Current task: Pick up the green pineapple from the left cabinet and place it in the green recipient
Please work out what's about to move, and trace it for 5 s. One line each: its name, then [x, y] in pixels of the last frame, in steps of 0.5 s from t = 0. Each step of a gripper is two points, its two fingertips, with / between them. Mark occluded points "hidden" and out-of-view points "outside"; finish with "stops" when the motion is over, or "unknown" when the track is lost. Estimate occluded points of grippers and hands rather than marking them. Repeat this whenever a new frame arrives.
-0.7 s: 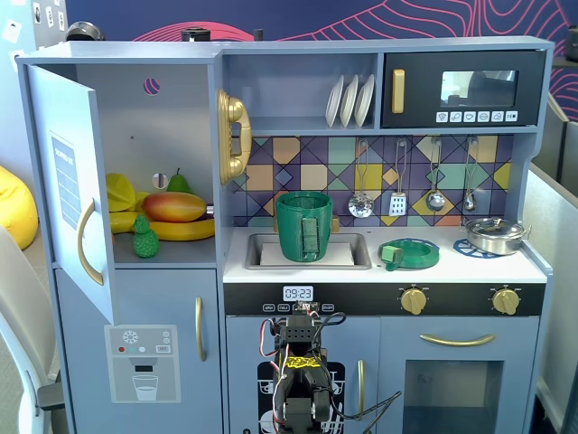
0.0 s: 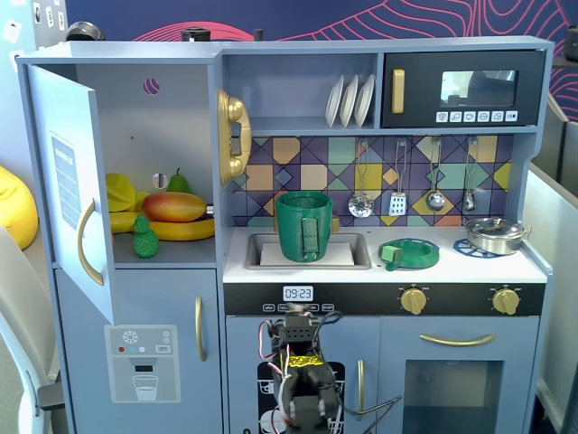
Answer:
green toy pineapple: [145, 238] [145, 238] [145, 238] [145, 238] [145, 238] [145, 238] [147, 237] [149, 235] [170, 231] [218, 223] [247, 219]
gripper: [297, 387]/[297, 388] [206, 274]/[210, 300] [189, 252]/[205, 293] [180, 231]/[187, 280] [175, 225]/[181, 274] [170, 221]/[175, 264] [164, 227]/[171, 267] [156, 220]/[163, 254] [154, 220]/[157, 228] [191, 224]/[196, 231] [292, 185]/[293, 193]

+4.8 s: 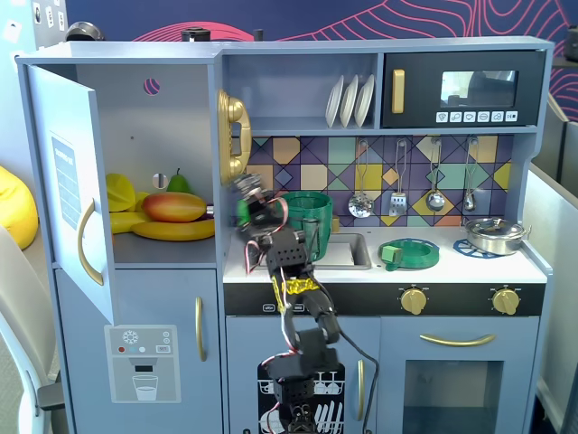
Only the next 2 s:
gripper: [255, 208]/[258, 216] [306, 163]/[307, 171] [309, 159]/[308, 197] [305, 245]/[305, 289] [307, 375]/[305, 400]

